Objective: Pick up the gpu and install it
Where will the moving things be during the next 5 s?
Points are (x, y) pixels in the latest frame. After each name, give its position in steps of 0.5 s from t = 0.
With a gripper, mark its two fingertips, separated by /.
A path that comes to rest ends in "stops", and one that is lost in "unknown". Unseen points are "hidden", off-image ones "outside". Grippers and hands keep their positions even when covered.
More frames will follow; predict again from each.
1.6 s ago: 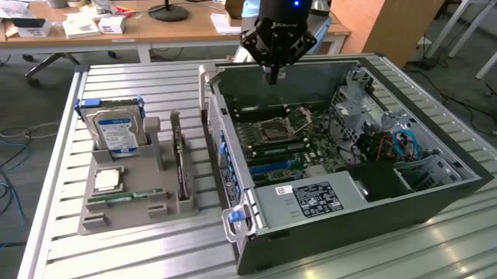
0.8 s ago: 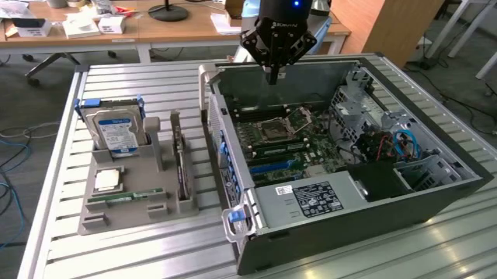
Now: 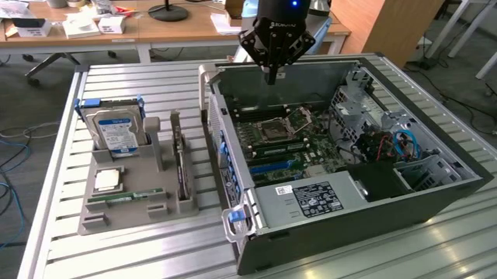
gripper: (269, 80)/(269, 80) (265, 81)/(265, 81) (260, 81)/(259, 81) (254, 82)/(254, 82) (248, 82)/(248, 82) (242, 83)/(242, 83) (234, 83)/(234, 83) (226, 83)/(226, 83) (218, 84)/(217, 84) (210, 84)/(209, 84) (202, 84)/(202, 84)

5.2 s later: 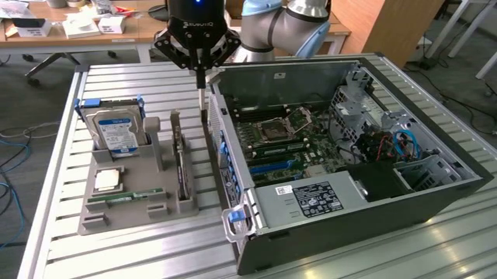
gripper: (201, 84)/(201, 85) (197, 85)/(197, 85) (192, 85)/(191, 85) (186, 85)/(186, 85) (182, 86)/(181, 86) (179, 86)/(179, 86) (179, 86)/(179, 86) (178, 87)/(178, 87) (177, 87)/(176, 87) stops

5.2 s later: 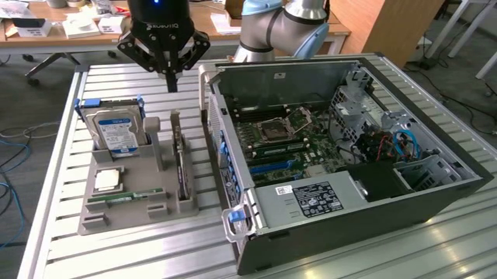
gripper: (174, 88)/(173, 88) (174, 90)/(174, 90) (174, 93)/(174, 93) (174, 95)/(174, 95) (175, 97)/(174, 97) (175, 99)/(174, 99) (175, 101)/(174, 101) (175, 102)/(175, 102) (174, 103)/(174, 103) stops

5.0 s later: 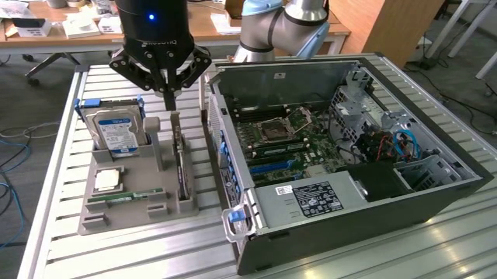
gripper: (172, 106)/(172, 106) (172, 106)/(172, 106) (172, 106)/(172, 106) (172, 106)/(171, 106) (180, 106)/(164, 107) (182, 105)/(161, 107) (183, 108)/(162, 109) (183, 112)/(163, 113) (184, 116)/(164, 117) (184, 120)/(164, 121) (184, 124)/(165, 125)

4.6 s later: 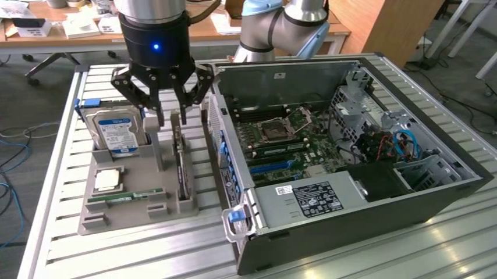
gripper: (184, 121)/(164, 122) (185, 124)/(165, 126) (185, 128)/(166, 130) (185, 132)/(167, 133) (186, 135)/(167, 137) (186, 139)/(168, 140) (186, 142)/(169, 144) (187, 144)/(169, 146) (187, 146)/(169, 148) (187, 149)/(170, 151) (187, 151)/(170, 153)

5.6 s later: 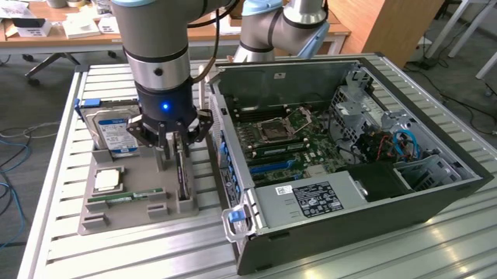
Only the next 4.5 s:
gripper: (188, 152)/(170, 154) (188, 152)/(171, 154) (188, 152)/(171, 154) (190, 152)/(169, 154) (192, 154)/(168, 157) (192, 157)/(168, 159) (192, 159)/(169, 162) stops

